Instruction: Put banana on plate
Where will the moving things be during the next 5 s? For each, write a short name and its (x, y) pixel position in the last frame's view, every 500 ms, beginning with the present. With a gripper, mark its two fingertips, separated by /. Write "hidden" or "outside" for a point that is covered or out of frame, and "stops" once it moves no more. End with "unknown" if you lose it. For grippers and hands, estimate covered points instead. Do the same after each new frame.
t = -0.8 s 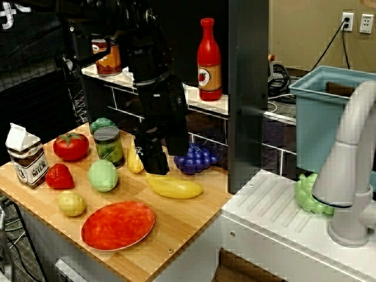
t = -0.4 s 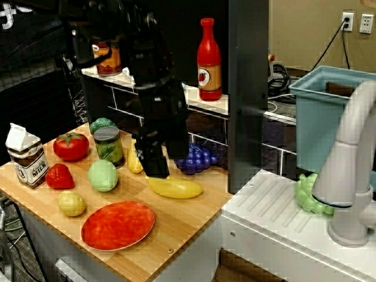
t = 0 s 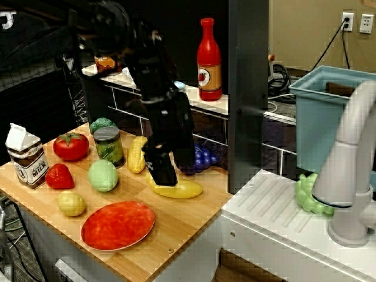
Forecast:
yellow banana: (174, 187) (174, 187) (174, 187) (174, 187) (174, 187) (174, 187) (174, 186) (174, 186) (169, 185) (152, 175) (110, 202)
black gripper: (167, 184)/(186, 165) (164, 184)/(181, 166) (160, 185)/(176, 166) (156, 185)/(171, 167) (152, 186)/(166, 167) (156, 188)/(169, 170) (164, 192)/(175, 174) (169, 195)/(180, 178) (163, 192)/(174, 177) (142, 181)/(156, 166) (92, 207)/(113, 192)

